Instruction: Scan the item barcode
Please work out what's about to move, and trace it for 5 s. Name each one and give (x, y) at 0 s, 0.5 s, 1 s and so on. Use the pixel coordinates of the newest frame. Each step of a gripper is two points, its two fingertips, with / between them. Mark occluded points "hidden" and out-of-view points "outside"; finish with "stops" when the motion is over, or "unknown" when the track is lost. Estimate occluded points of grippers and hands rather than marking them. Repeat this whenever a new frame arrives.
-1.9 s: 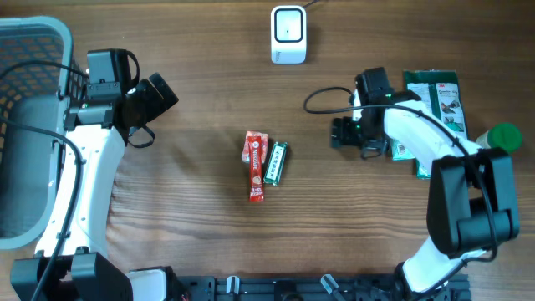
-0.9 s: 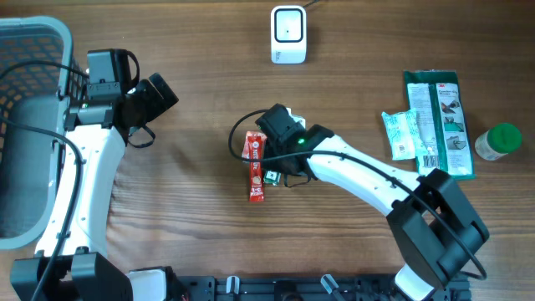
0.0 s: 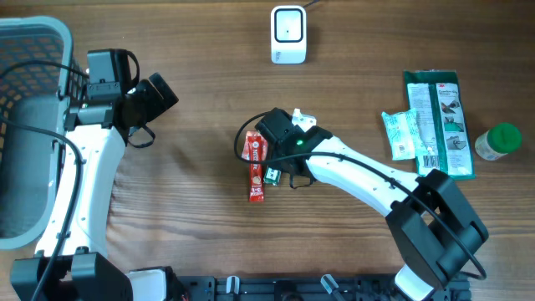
green and white gum pack: (276, 163) (286, 166) (292, 167) (292, 167) (302, 162) (321, 152) (326, 149) (325, 149) (325, 149) hidden hidden
robot's right gripper: (281, 156)/(297, 160) (310, 161)/(324, 164) (294, 146)/(314, 148) (278, 154)/(298, 155) (295, 156)/(305, 157) (321, 142)/(330, 145) (310, 132)/(332, 139) (328, 141)/(328, 141) (341, 169)/(342, 169) (293, 162)/(296, 163) (271, 144)/(288, 145)

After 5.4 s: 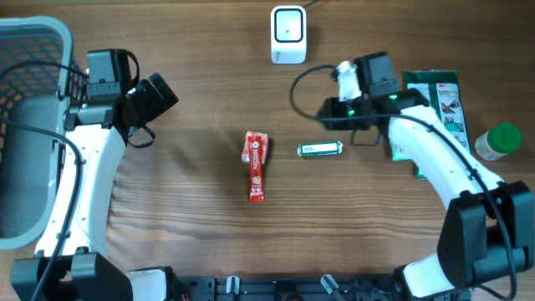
green and white gum pack: (319, 149) (319, 149) (316, 154) (316, 154) (316, 154) (316, 154) (313, 154) (309, 153) (300, 152) stops
robot's right gripper: (320, 116)/(328, 116) (335, 139)/(344, 140) (324, 160)/(336, 162) (311, 148)/(328, 150) (307, 159)/(326, 159) (308, 157)/(326, 157) (327, 138)/(338, 139) (327, 152)/(327, 152) (297, 146)/(300, 146) (298, 144)/(304, 145) (320, 155)/(328, 155)

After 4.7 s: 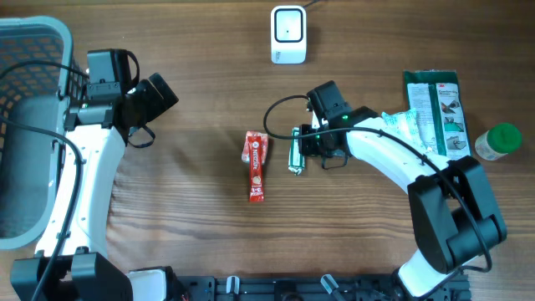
green and white gum pack: (297, 151) (299, 151) (300, 151) (300, 151) (305, 151) (312, 151) (316, 151) (316, 151) (317, 152) (304, 119) (289, 77)
robot's right gripper: (303, 147)/(309, 147) (330, 151)/(338, 152) (297, 148)/(316, 151) (293, 149)/(313, 153) (307, 153)/(324, 155) (304, 152)/(322, 150) (307, 155)/(317, 153) (308, 158)/(319, 156) (306, 160)/(321, 159) (308, 153)/(313, 153) (295, 66)/(300, 65)

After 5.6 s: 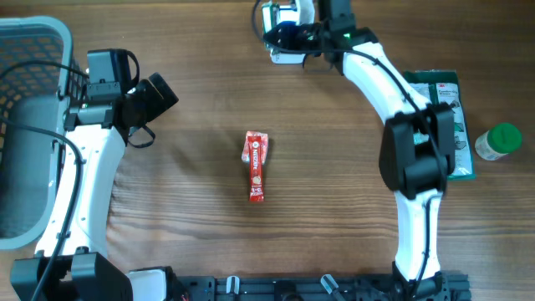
green and white gum pack: (270, 27) (278, 28) (283, 30) (300, 43) (366, 96) hidden (397, 151) (372, 153) stops
robot's right gripper: (266, 34)/(269, 34) (278, 33)/(279, 35) (276, 36)/(277, 38) (282, 43)/(284, 45) (364, 109)/(369, 110) (396, 144)/(401, 144) (391, 150)/(415, 148) (367, 141)/(391, 142) (316, 137)/(333, 139) (236, 172)/(253, 169) (224, 179)/(247, 178)

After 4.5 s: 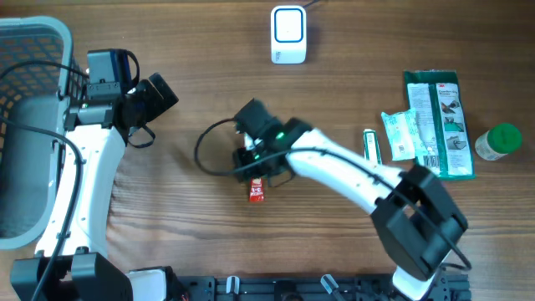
red Nescafe stick sachet: (256, 168) (256, 168) (256, 168) (256, 168) (252, 168) (291, 152) (304, 152) (305, 155) (309, 155) (321, 137) (324, 133)
robot's right gripper: (236, 172)/(253, 169) (224, 179)/(247, 178) (227, 175)/(266, 174) (237, 178)/(262, 177) (250, 178)/(260, 178) (293, 163)/(303, 162) (297, 158)/(315, 155) (296, 165)/(296, 165) (299, 177)/(300, 177) (335, 141)/(336, 141) (307, 119)/(308, 119)

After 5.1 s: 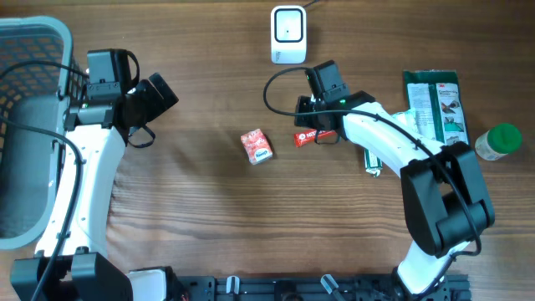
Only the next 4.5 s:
red Nescafe stick sachet: (324, 133) (324, 133) (330, 143) (332, 143) (334, 144) (334, 144) (322, 139) stops
robot's right gripper: (303, 114)/(304, 114) (302, 131)/(302, 131) (311, 163)/(311, 163) (332, 133)/(332, 133) (342, 126)/(348, 128) (336, 132)/(341, 133) (322, 127)/(328, 128) (327, 118)/(342, 120) (318, 151)/(329, 151) (317, 150)/(327, 150)

